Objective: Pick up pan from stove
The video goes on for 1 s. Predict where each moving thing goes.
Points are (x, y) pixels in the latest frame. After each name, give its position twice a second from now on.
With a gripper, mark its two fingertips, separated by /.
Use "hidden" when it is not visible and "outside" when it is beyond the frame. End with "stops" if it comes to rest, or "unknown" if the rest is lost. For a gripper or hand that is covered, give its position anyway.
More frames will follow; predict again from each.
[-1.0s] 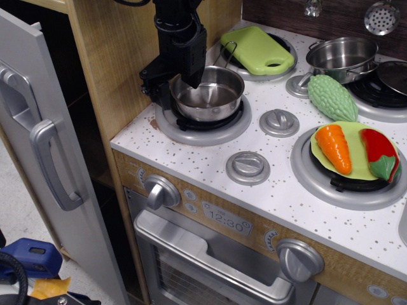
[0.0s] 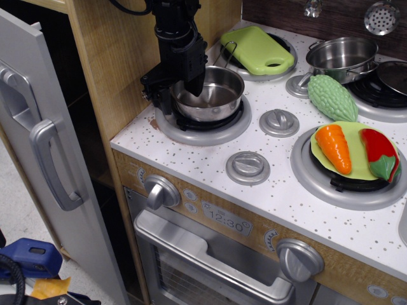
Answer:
black robot gripper: (167, 116)/(197, 97) (178, 114)/(190, 103) (179, 112)/(188, 104)

